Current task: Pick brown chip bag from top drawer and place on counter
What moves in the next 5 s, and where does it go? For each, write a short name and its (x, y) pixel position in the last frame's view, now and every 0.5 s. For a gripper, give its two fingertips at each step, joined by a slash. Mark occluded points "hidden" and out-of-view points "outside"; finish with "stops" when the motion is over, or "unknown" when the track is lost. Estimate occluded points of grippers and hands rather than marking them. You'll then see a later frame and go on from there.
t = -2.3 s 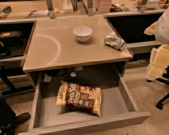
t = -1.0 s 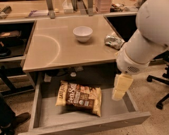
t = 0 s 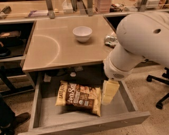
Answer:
robot gripper: (105, 103)/(104, 62) (98, 106)/(99, 68) (91, 109)/(94, 74) (88, 109)/(92, 76) (85, 109)/(90, 78) (82, 109)/(89, 81) (82, 109)/(88, 83) (81, 111)/(87, 84) (81, 109)/(86, 88) (82, 107)/(86, 92) (82, 105)/(85, 97)

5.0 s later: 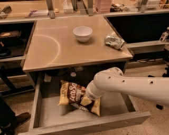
brown chip bag: (79, 97) (79, 97) (78, 95) (80, 89) (80, 85) (83, 86) (81, 83) (77, 73) (73, 63) (69, 53) (64, 48)
robot gripper: (82, 105)/(85, 97) (82, 103)/(84, 98) (82, 100)/(84, 95) (84, 94)/(86, 90) (84, 90)/(86, 85) (87, 91)/(89, 86) (85, 89)/(87, 83) (82, 78)/(83, 73) (79, 68)/(80, 62) (75, 58)/(76, 52) (69, 52)/(71, 47)

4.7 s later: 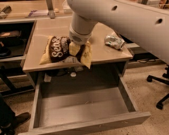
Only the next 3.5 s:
brown chip bag: (67, 51) (62, 48) (55, 47) (50, 45) (46, 44) stops
robot gripper: (73, 55)/(74, 50) (67, 52)/(68, 47) (60, 50)/(62, 45) (55, 49)/(57, 44) (50, 48)/(52, 43) (49, 47)/(50, 43) (49, 47)/(50, 43) (47, 51)/(53, 38)

